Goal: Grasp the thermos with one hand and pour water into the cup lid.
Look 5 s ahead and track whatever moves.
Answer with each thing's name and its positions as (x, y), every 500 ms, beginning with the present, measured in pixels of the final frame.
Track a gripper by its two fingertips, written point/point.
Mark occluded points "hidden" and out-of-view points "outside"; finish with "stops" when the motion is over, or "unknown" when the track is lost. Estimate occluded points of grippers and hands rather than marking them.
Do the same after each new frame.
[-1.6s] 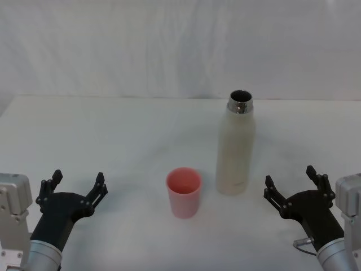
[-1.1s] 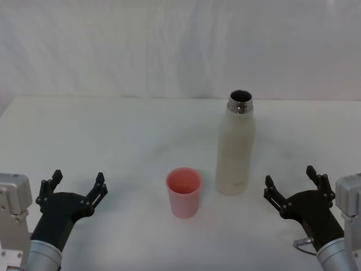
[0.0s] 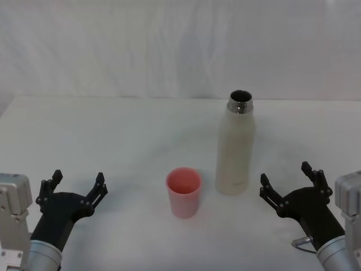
robot's right gripper: (265, 177)/(304, 167) (260, 174)/(297, 164) (249, 172)/(283, 162) (242, 166)/(275, 156) (237, 159)/(269, 148) (230, 153)/(262, 142) (227, 148)/(258, 136) (224, 145)/(255, 133) (220, 143)/(251, 132) (216, 142)/(247, 130) (215, 140)/(246, 129)

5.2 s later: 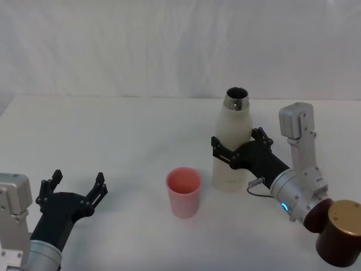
cream thermos bottle: (232, 142) (232, 142) (235, 141) (244, 141) (259, 143) (257, 148) (252, 151) (252, 151) (251, 152) (251, 152) (248, 156)
robot's right gripper: (214, 140)/(245, 129) (215, 140)/(245, 129) (216, 140)/(245, 129) (225, 139)/(257, 125) (238, 146)/(269, 126) (237, 155)/(264, 129) (233, 160)/(256, 130) (230, 167)/(250, 135) (230, 170)/(246, 137) (231, 168)/(244, 134) (230, 173)/(241, 139)

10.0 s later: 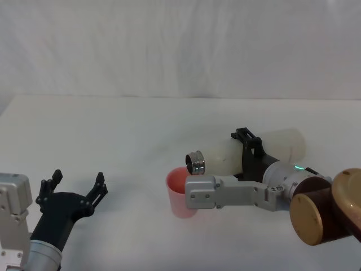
cream thermos bottle: (247, 153) (247, 152) (246, 151) (247, 150) (248, 148) (248, 147) (247, 147) (247, 147) (248, 146) (249, 143) (253, 139)
robot's right gripper: (235, 174)/(235, 139) (235, 174)/(234, 139) (235, 172)/(234, 137) (236, 172)/(234, 137) (237, 171)/(235, 136) (237, 170)/(234, 135) (236, 169)/(233, 134) (236, 170)/(233, 135) (237, 169)/(233, 134) (237, 165)/(237, 130) (238, 157)/(249, 121)

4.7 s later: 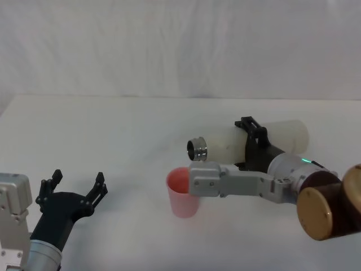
cream thermos bottle: (249, 142) (255, 137) (261, 133) (264, 127) (258, 121) (244, 120) (231, 125) (227, 129) (226, 132) (226, 136) (226, 138)
robot's right gripper: (236, 163)/(240, 127) (240, 153)/(257, 119) (246, 146)/(273, 117) (244, 131)/(277, 110) (240, 123)/(272, 108) (225, 118)/(256, 107) (213, 123)/(242, 113) (210, 128)/(239, 118) (209, 130)/(238, 120) (209, 135)/(238, 124) (209, 135)/(239, 124)

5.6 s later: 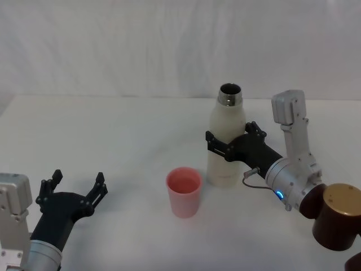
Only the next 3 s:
robot's right gripper: (209, 135)/(239, 124) (209, 135)/(239, 124) (211, 137)/(241, 126) (219, 142)/(250, 131) (229, 151)/(262, 139) (223, 174)/(256, 158) (209, 181)/(240, 165)

